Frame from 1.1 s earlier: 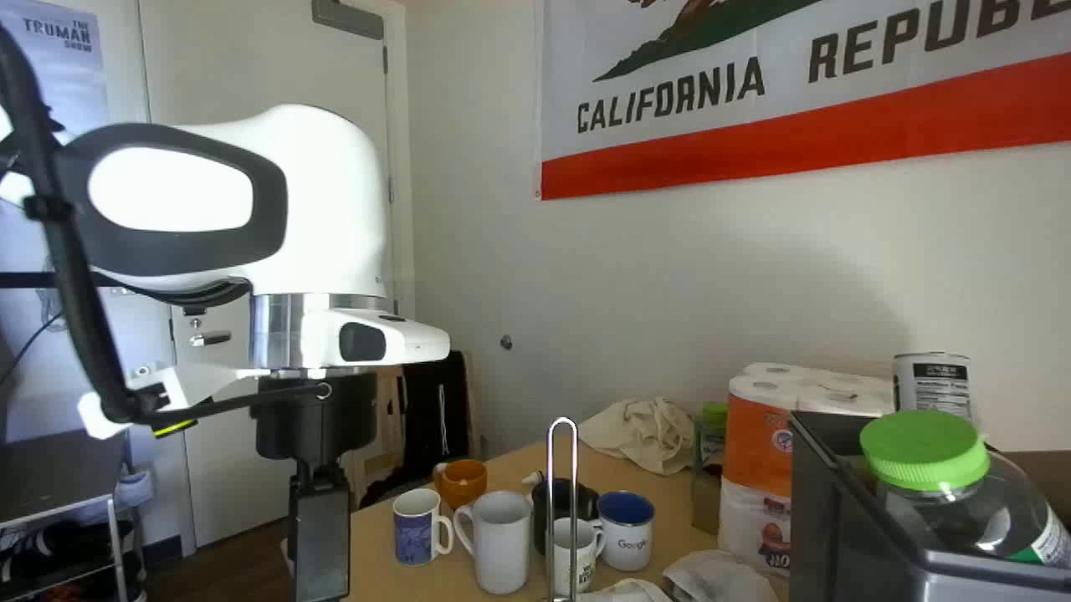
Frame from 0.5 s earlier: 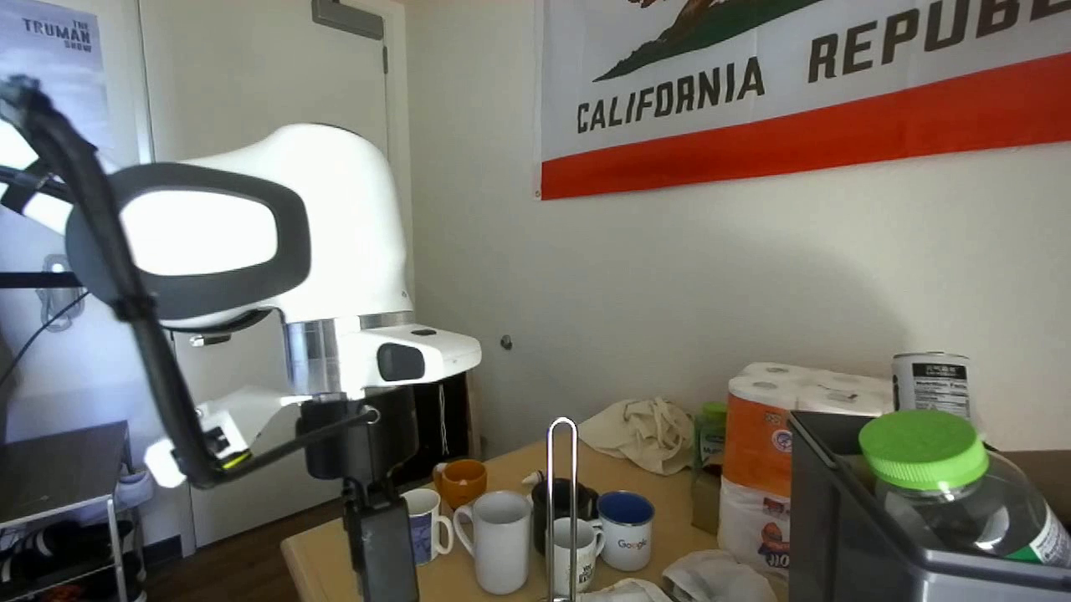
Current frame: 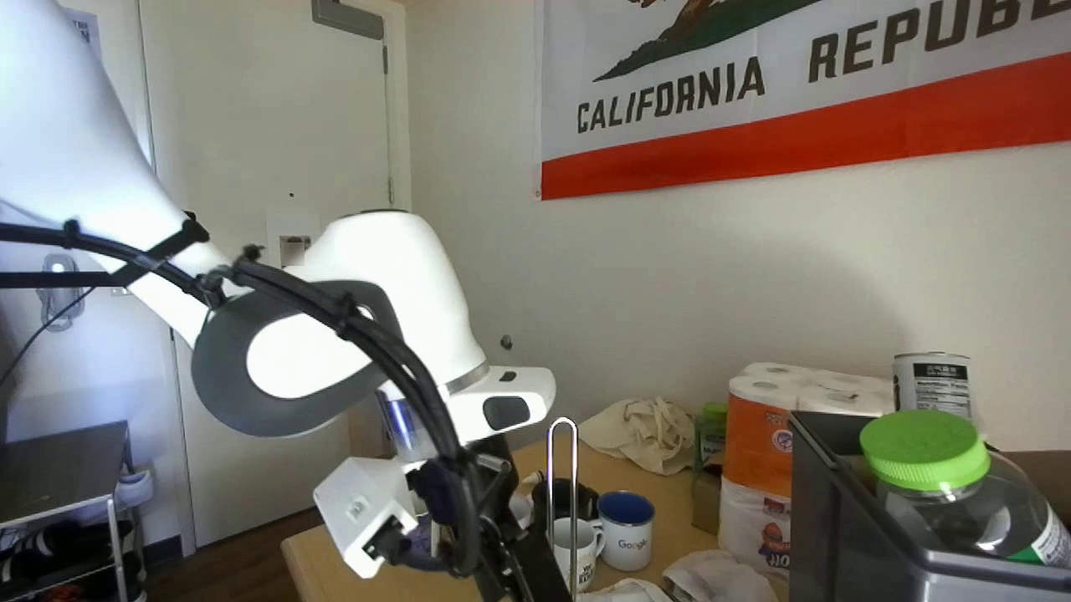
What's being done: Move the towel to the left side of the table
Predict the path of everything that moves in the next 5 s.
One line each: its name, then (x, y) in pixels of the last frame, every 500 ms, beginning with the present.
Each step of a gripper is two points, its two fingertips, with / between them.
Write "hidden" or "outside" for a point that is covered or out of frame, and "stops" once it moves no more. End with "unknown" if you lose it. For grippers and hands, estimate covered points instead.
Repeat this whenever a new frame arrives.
white towel with dark stripe: (691, 592) (691, 592) (691, 592) (691, 592) (691, 592) (691, 592) (691, 592) (691, 592) (695, 589) (688, 551) (676, 501)
gripper: outside/(497, 598) outside outside outside/(614, 600) outside outside outside outside (717, 575)/(711, 573) (670, 531)/(664, 529) (688, 441)/(682, 441)

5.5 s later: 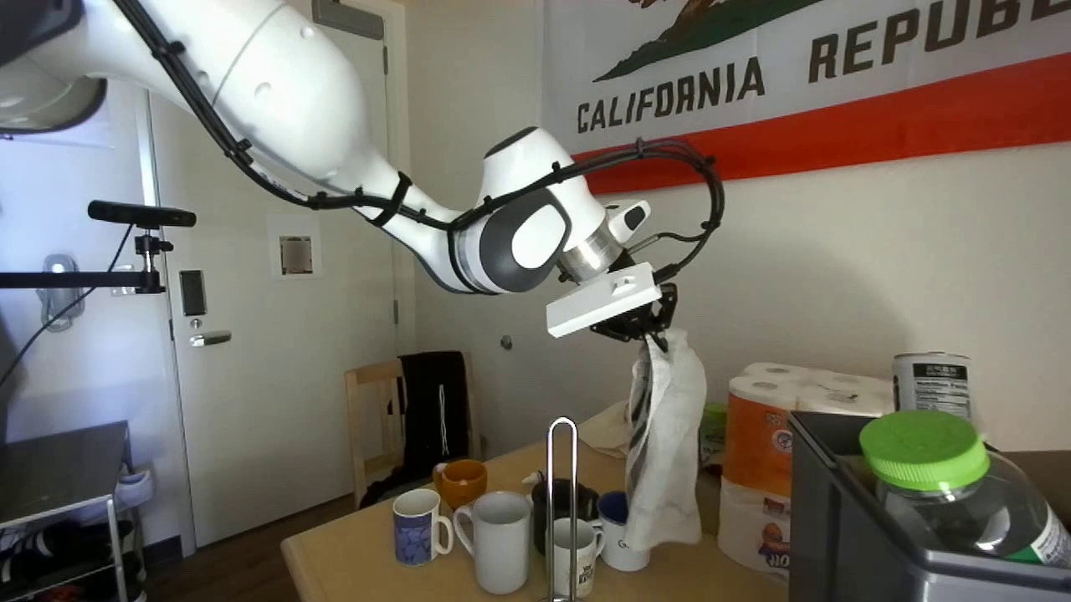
white towel with dark stripe: (664, 447) (595, 389) (548, 372) (532, 417) (521, 438) (520, 447) (525, 467) stops
gripper: (663, 346)/(659, 347) (595, 304)/(592, 306) (553, 280)/(550, 281) (541, 336)/(538, 337) (530, 367)/(527, 368) (527, 379)/(519, 381) (547, 369)/(514, 374) (569, 337)/(526, 345) (586, 302)/(540, 309) (588, 289)/(539, 294) (590, 294)/(538, 297)

